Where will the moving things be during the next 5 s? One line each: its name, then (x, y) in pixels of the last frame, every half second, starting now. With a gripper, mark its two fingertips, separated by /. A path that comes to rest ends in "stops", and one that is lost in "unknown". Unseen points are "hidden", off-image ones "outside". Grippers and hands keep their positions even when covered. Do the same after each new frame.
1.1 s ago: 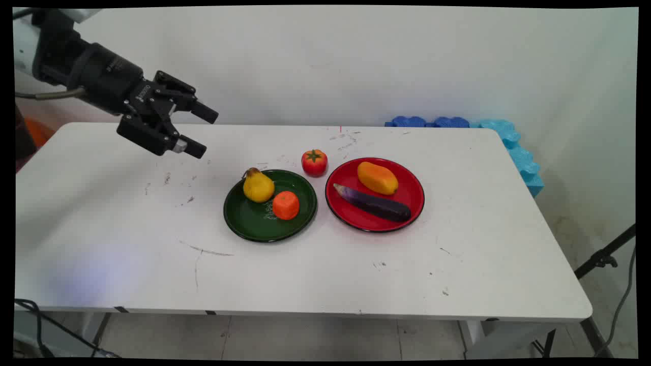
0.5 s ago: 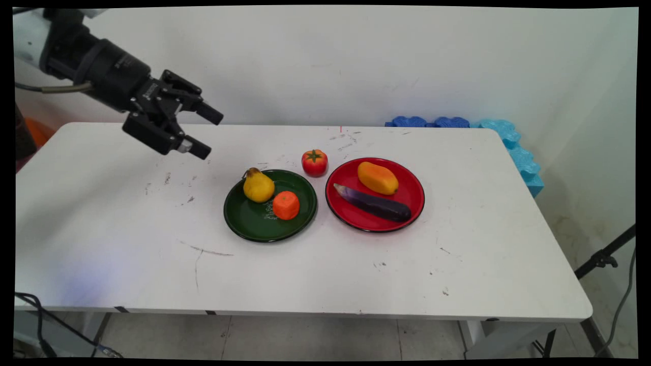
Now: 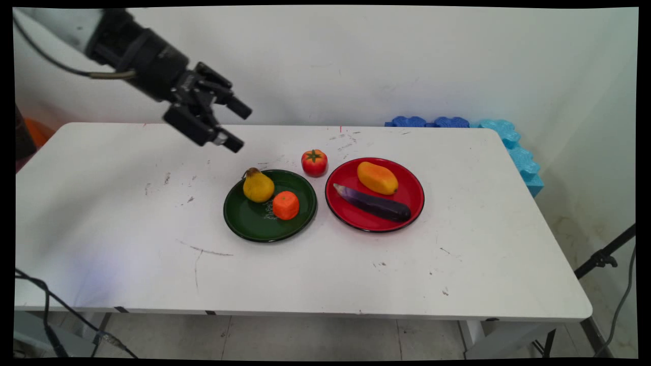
purple eggplant: (374, 204) (374, 204) (374, 204) (374, 204) (374, 204) (374, 204) (374, 206) (375, 203) (377, 183) (340, 184) (303, 184)
black robot gripper: (240, 147)/(249, 114) (278, 150)/(284, 117) (308, 169)/(314, 136) (329, 188)/(338, 157) (342, 199)/(352, 170) (352, 210)/(364, 181) (359, 212)/(368, 191) (362, 204)/(369, 194) (363, 185)/(371, 174) (323, 188)/(335, 175) (284, 190)/(298, 177)

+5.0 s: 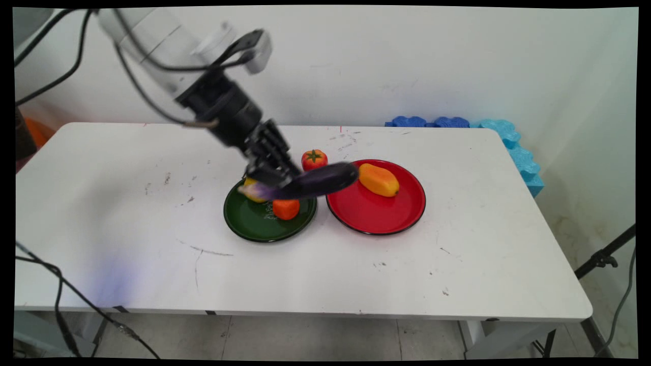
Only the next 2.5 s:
purple eggplant: (303, 184) (288, 216) (293, 243) (299, 256) (303, 262) (306, 267)
black robot gripper: (284, 190)/(298, 177) (271, 223)/(285, 209) (278, 250)/(290, 235) (286, 264)/(295, 247) (293, 273)/(298, 250) (301, 281)/(302, 253)

